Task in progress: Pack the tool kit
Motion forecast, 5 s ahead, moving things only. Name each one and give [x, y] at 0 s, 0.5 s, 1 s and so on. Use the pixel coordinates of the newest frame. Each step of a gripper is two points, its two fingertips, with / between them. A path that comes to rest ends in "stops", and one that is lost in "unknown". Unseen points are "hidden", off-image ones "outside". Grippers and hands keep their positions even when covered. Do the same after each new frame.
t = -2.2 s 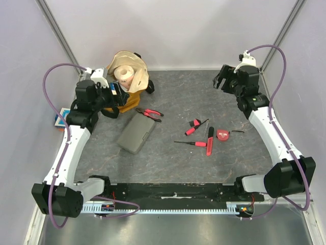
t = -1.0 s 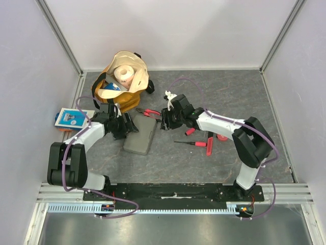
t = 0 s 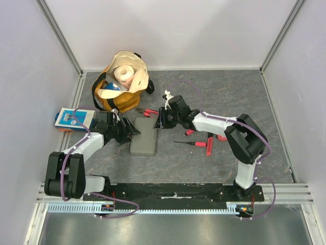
robot's right gripper: [155, 127]/[158, 127] [158, 131]/[160, 131] [159, 132]/[161, 131] [160, 133]/[161, 133] [159, 133]/[161, 133] [158, 132]/[158, 132] [163, 130]/[163, 130] [174, 125]/[176, 124] [161, 134]/[168, 131] [161, 130]/[167, 128] [163, 128]/[169, 126]

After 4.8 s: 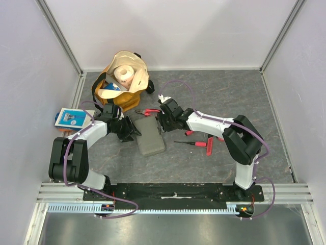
robot's right gripper: [162, 129]/[168, 127] [163, 128]/[169, 126] [162, 128]/[168, 126] [160, 129]/[165, 128] [161, 129]/[164, 128] [165, 126]/[168, 125] [164, 126]/[170, 124] [162, 127]/[168, 125] [160, 123]/[166, 121] [160, 127]/[164, 126] [161, 129]/[163, 128]

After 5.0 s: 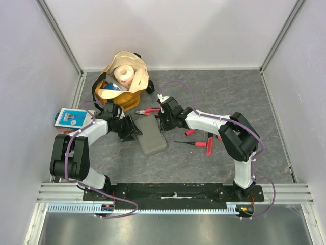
grey plastic tool case: [151, 135] [151, 135] [152, 133] [151, 135] [151, 137] [149, 140] [144, 145] [145, 145] [149, 143] [150, 143] [152, 143]
black tape roll with red label: hidden hidden hidden hidden hidden [159, 120] [154, 126] [154, 124] [157, 121] [157, 122] [160, 122]
robot's left gripper: [134, 139]/[141, 134] [132, 140]/[141, 134] [135, 131]/[146, 124] [139, 125]/[150, 119] [136, 133]/[147, 127] [123, 139]/[134, 133] [111, 140]/[125, 132] [111, 140]/[124, 131] [115, 142]/[128, 135] [122, 148]/[130, 143] [124, 147]/[130, 143]
robot's right gripper: [161, 129]/[163, 128] [162, 128]/[162, 128] [158, 120]/[158, 120] [155, 122]/[155, 122] [156, 122]/[156, 122] [170, 127]/[170, 127] [166, 132]/[168, 132] [166, 129]/[174, 127] [172, 121]/[182, 119] [190, 127]/[196, 128] [192, 126]/[199, 128]

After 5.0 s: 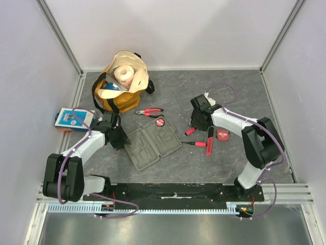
red-handled screwdriver: [197, 127] [197, 127] [191, 123] [165, 119] [151, 146] [150, 144] [148, 142] [148, 142] [150, 144] stops
robot's left gripper: [124, 147]/[130, 143] [119, 139]/[128, 133] [117, 132]/[128, 126] [118, 130]/[130, 123] [115, 126]/[127, 119] [118, 129]/[129, 123] [118, 128]/[129, 122] [119, 129]/[130, 123] [119, 131]/[130, 125] [127, 130]/[133, 127] [137, 134]/[138, 133]
robot's right gripper: [191, 126]/[199, 129] [192, 129]/[195, 130] [195, 128]/[196, 128] [164, 124]/[165, 124] [152, 150]/[153, 150] [151, 146]/[152, 146] [150, 145]/[151, 144] [150, 145]/[151, 145] [151, 147]/[154, 145] [151, 145]/[153, 143] [151, 144]/[152, 144]

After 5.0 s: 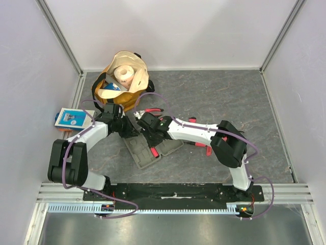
robot's left gripper: [138, 134]/[139, 133] [143, 133]/[144, 132] [143, 133]/[143, 133] [143, 133]/[143, 133] [143, 134]/[143, 134] [140, 124]/[143, 122] [132, 118]/[138, 115] [129, 120]/[136, 117] [127, 123]/[135, 119] stops
robot's right gripper: [152, 145]/[153, 144] [151, 146]/[152, 145] [151, 147]/[152, 146] [151, 147]/[152, 146] [151, 147]/[152, 147] [153, 140]/[154, 140] [179, 121]/[186, 121] [191, 133]/[196, 138] [191, 139]/[195, 147] [194, 140]/[197, 148] [197, 142]/[197, 142]

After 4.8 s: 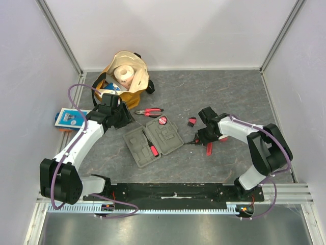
red-handled screwdriver: [194, 142] [197, 131] [198, 109] [156, 128] [145, 138] [143, 141] [143, 143] [144, 143] [145, 143] stops
robot's left gripper: [126, 124]/[134, 120] [125, 124]/[133, 120] [123, 123]/[130, 119] [120, 127]/[128, 123] [121, 128]/[129, 124] [122, 129]/[129, 125] [121, 130]/[129, 125] [122, 130]/[130, 126] [124, 130]/[132, 126] [136, 129]/[139, 127] [141, 133]/[144, 131]
robot's right gripper: [196, 143]/[196, 143] [203, 130]/[203, 130] [204, 105]/[204, 105] [152, 127]/[152, 127] [145, 135]/[145, 135] [142, 140]/[142, 140] [142, 139]/[142, 139] [143, 140]/[143, 140] [142, 138]/[145, 136] [148, 135]/[148, 135] [151, 146]/[151, 146]

